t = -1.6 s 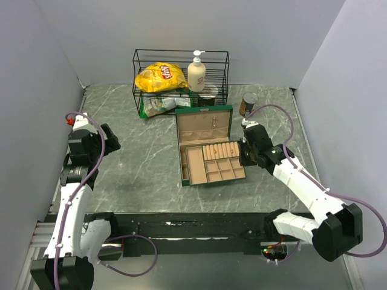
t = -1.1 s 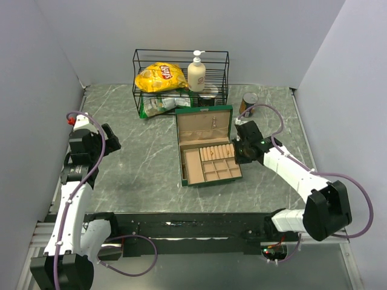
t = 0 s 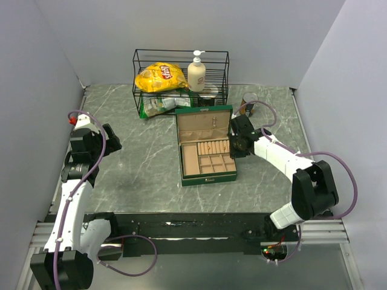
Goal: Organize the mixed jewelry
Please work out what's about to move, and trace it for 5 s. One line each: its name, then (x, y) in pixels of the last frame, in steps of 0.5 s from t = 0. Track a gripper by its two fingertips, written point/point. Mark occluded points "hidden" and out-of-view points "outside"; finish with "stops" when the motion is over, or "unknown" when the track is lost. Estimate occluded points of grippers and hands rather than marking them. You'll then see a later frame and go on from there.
robot's right gripper: (233, 156)/(233, 156) (231, 156)/(231, 156) (231, 156)/(231, 156) (232, 156)/(232, 156) (231, 156)/(231, 156) (231, 157)/(231, 157) (231, 157)/(231, 157) (231, 157)/(232, 157) (231, 156)/(235, 156) (231, 156)/(238, 155) (234, 155)/(244, 156)

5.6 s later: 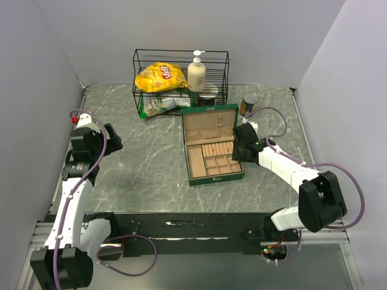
green jewelry box: (212, 145) (212, 144) (206, 142) (199, 145) (194, 147) (193, 147) (193, 147) (193, 148) (193, 149) (193, 152) (193, 157)
beige compartment jewelry tray: (214, 159) (213, 158) (205, 157) (198, 160) (194, 162) stops
robot's left gripper: (99, 145)/(119, 138) (100, 146)/(120, 139) (101, 146)/(120, 139) (101, 146)/(120, 139) (101, 146)/(121, 139) (101, 145)/(121, 139) (101, 146)/(121, 139) (101, 146)/(121, 139) (103, 146)/(123, 139) (108, 144)/(127, 139) (122, 134)/(139, 129)
robot's right gripper: (236, 157)/(244, 158) (239, 157)/(239, 157) (229, 160)/(229, 160) (219, 163)/(219, 163) (215, 165)/(229, 163) (228, 136)/(248, 141) (226, 98)/(246, 105) (213, 102)/(231, 107) (209, 111)/(227, 115) (211, 121)/(227, 125) (210, 133)/(225, 137)

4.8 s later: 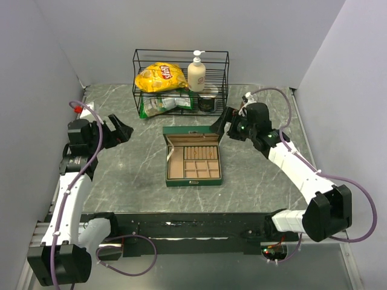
robot's left gripper: (115, 135)/(132, 129) (136, 140)/(152, 136) (146, 154)/(161, 150) (153, 157)/(169, 154) (162, 163)/(177, 160) (163, 172)/(178, 169) (155, 167)/(171, 165) (150, 149)/(168, 148) (132, 143)/(148, 137) (124, 141)/(140, 135) (121, 140)/(138, 134)
robot's right gripper: (211, 129)/(226, 133) (209, 146)/(223, 150) (213, 164)/(227, 169) (217, 163)/(233, 168) (216, 161)/(233, 165) (216, 162)/(233, 167) (220, 161)/(237, 166) (223, 161)/(241, 164) (230, 152)/(249, 153) (248, 147)/(267, 151) (254, 144)/(273, 148)

